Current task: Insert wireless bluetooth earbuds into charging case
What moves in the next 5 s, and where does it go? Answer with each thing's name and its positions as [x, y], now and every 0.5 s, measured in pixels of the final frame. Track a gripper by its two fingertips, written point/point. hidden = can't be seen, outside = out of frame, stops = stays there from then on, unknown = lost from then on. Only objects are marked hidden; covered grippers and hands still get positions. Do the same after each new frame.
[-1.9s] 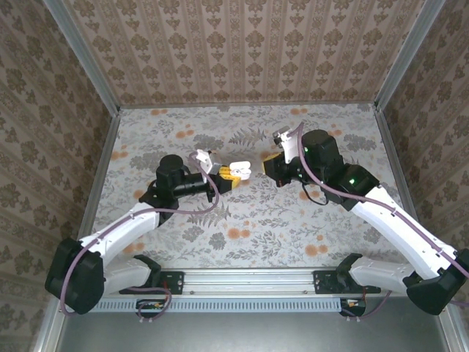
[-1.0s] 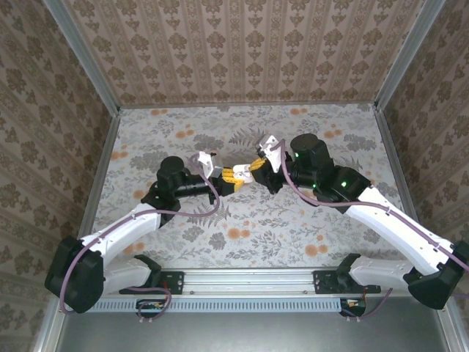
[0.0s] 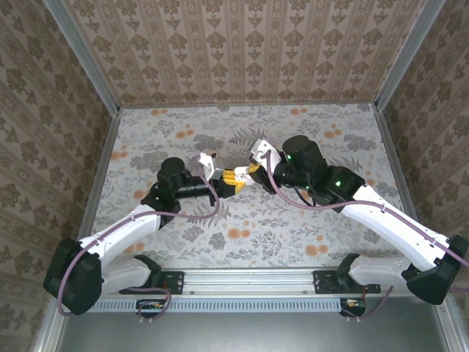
robot's right gripper: [248, 165]/[249, 163] [247, 168]/[248, 166] [247, 169]/[248, 167] [246, 174]/[247, 171] [243, 179]/[247, 170] [243, 175]/[250, 163] [245, 167]/[253, 157] [249, 151]/[256, 149] [241, 159]/[243, 159] [245, 166]/[246, 165] [252, 157]/[257, 158]

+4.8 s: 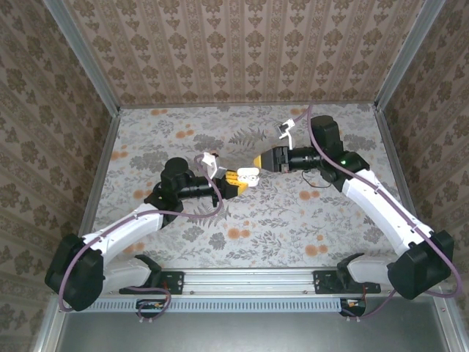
white charging case: [248, 177] [249, 177] [250, 179] [251, 181] [251, 181] [249, 177] [248, 173] [247, 168] stops
robot's left gripper: [246, 180]/[247, 183] [247, 180]/[248, 182] [248, 180]/[249, 182] [249, 181]/[250, 184] [249, 181]/[249, 184] [249, 181]/[249, 184] [236, 173]/[237, 174] [245, 171]/[247, 171] [233, 167]/[242, 168] [187, 162]/[198, 160] [180, 171]/[191, 168]
robot's right gripper: [253, 160]/[257, 159] [245, 164]/[249, 165] [243, 169]/[246, 169] [247, 173]/[250, 171] [252, 169]/[257, 167] [252, 166]/[258, 164] [263, 169]/[273, 169] [266, 180]/[277, 181] [266, 175]/[279, 177] [224, 152]/[240, 151] [207, 150]/[224, 148]

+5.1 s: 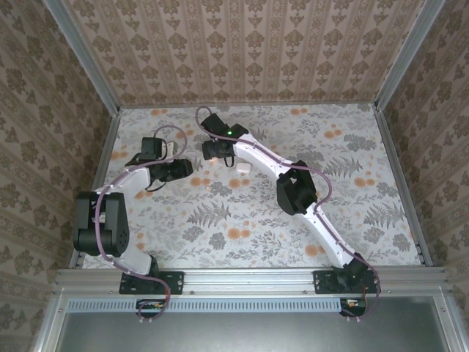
pink charging case: [213, 156] hidden hidden hidden hidden [261, 211] [259, 210] [258, 215] [257, 219] stops
robot's left gripper: [181, 171]/[191, 168] [182, 173]/[192, 170] [181, 178]/[191, 174] [183, 179]/[194, 176] [205, 187]/[216, 186] [205, 185]/[216, 184] [209, 187]/[220, 187] [207, 191]/[218, 191] [206, 191]/[217, 191] [204, 189]/[216, 189] [199, 188]/[211, 188]
robot's right gripper: [207, 150]/[224, 147] [205, 157]/[220, 153] [209, 159]/[218, 157] [232, 172]/[241, 172] [263, 210]/[274, 213] [246, 199]/[262, 203] [255, 184]/[260, 184] [260, 199]/[264, 199] [264, 213]/[277, 213] [255, 215]/[276, 216] [243, 216]/[264, 217]

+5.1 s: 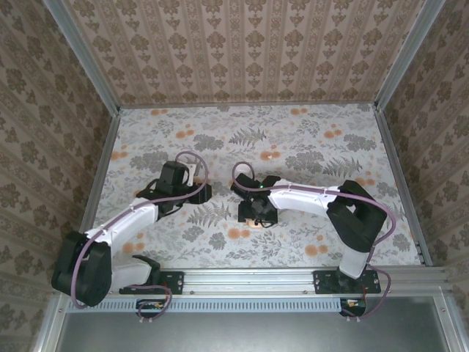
pink charging case: [256, 222] [257, 222] hidden hidden hidden [254, 168] [245, 161] [237, 158] stops
robot's left gripper: [198, 189]/[210, 189] [195, 189]/[207, 189] [204, 179]/[215, 184] [245, 181]/[252, 193] [260, 175]/[266, 186] [263, 175]/[265, 178] [241, 159]/[243, 161] [237, 159]/[238, 160] [236, 155]/[236, 157] stops
robot's right gripper: [243, 216]/[264, 217] [249, 219]/[262, 220] [247, 192]/[259, 194] [254, 172]/[266, 175] [255, 172]/[267, 176] [255, 167]/[267, 172] [273, 151]/[286, 153] [247, 150]/[254, 148] [242, 147]/[246, 146] [238, 147]/[241, 146] [239, 147]/[240, 146]

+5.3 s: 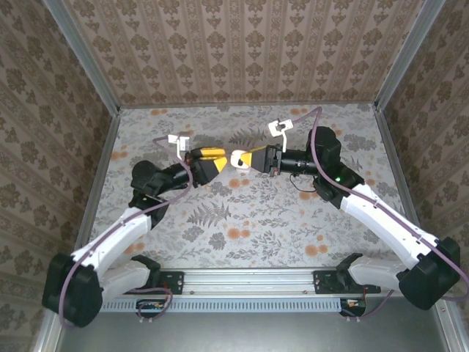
pink charging case: [240, 159] [242, 162] [241, 162] [241, 163] [239, 166] [226, 173] [214, 180] [206, 193] [202, 202] [200, 206] [199, 209]
robot's left gripper: [225, 151]/[226, 158] [234, 165]/[235, 174] [240, 163]/[239, 170] [242, 163]/[242, 166] [239, 168]/[239, 169] [235, 174]/[235, 176] [213, 182]/[214, 184] [200, 197]/[202, 199] [199, 211]/[200, 213] [196, 214]/[197, 216] [194, 213]/[196, 216]
robot's right gripper: [243, 154]/[244, 152] [245, 157]/[246, 155] [244, 158]/[245, 156] [244, 158]/[245, 156] [242, 159]/[246, 155] [244, 156]/[249, 154] [243, 152]/[252, 152] [204, 169]/[213, 167] [198, 183]/[207, 181] stops

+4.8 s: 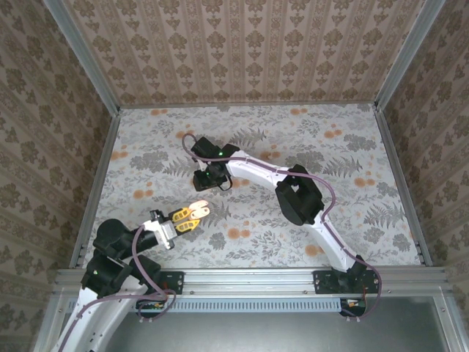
pink charging case: [199, 209] [199, 208] [198, 208] [197, 206] [198, 203] [206, 190] [220, 176] [224, 165] [222, 159] [220, 157] [219, 157]
robot's left gripper: [195, 214]/[197, 216] [194, 213]/[195, 216] [194, 213]/[195, 216] [193, 211]/[194, 214] [195, 209]/[196, 211] [203, 196]/[204, 198] [219, 182]/[220, 184] [225, 169]/[227, 171] [223, 164]/[224, 165] stops
robot's right gripper: [197, 185]/[204, 182] [197, 182]/[204, 180] [199, 186]/[207, 183] [200, 187]/[207, 184] [205, 186]/[208, 184] [233, 166]/[237, 165] [246, 145]/[250, 145] [242, 142]/[245, 142] [228, 147]/[230, 147] [227, 147]/[229, 147] [224, 149]/[226, 149]

